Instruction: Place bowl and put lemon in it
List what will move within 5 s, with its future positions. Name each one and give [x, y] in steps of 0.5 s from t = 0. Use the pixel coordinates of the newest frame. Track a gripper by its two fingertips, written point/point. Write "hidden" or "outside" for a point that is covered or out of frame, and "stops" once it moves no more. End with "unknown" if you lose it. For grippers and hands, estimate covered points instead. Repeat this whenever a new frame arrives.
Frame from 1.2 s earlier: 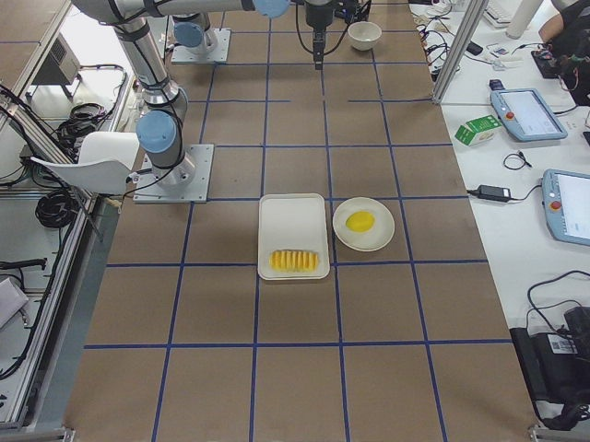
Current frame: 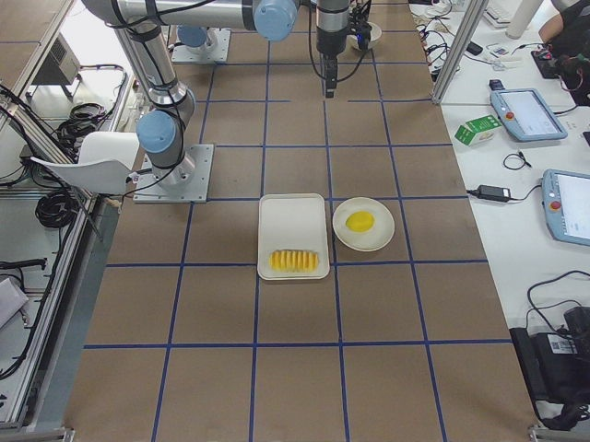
white bowl: [364, 36] [364, 36] [364, 36] [364, 36] [364, 36] [361, 34] [355, 38] [341, 61] [330, 80] [329, 88] [329, 88]
yellow lemon: [360, 221] [360, 221] [360, 221] [360, 221] [359, 219] [358, 206] [352, 185] [332, 137] [319, 94] [320, 66] [325, 62]
left gripper (near arm): [329, 98]/[329, 90] [344, 143]/[343, 135] [358, 188]/[357, 179] [369, 225]/[367, 215] [371, 232]/[369, 221] [369, 217]/[367, 208] [362, 195]/[361, 186] [342, 148]/[341, 139] [328, 105]/[328, 96] [327, 77]/[327, 69] [331, 73]/[331, 64]
right gripper (far arm): outside outside outside [361, 34]/[361, 29] [362, 33]/[362, 30] [359, 30]/[359, 26] [354, 32]/[354, 30] [340, 55]/[340, 53] [330, 73]/[330, 70] [329, 77]/[329, 73] outside

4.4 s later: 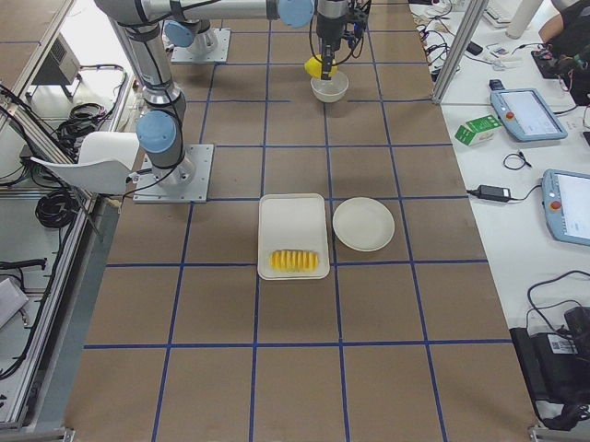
yellow lemon: [319, 67] [324, 63] [329, 58] [331, 66] [330, 80] [329, 86] [328, 91] stops
left gripper (near arm): [326, 78]/[326, 70] [330, 74]/[330, 65] [335, 69]/[335, 61] [336, 77]/[336, 68] [334, 89]/[334, 80] [333, 93]/[333, 85] [331, 93]/[331, 84] [325, 76]/[325, 68] [319, 59]/[319, 52] [318, 64]/[318, 57] [317, 73]/[317, 66]

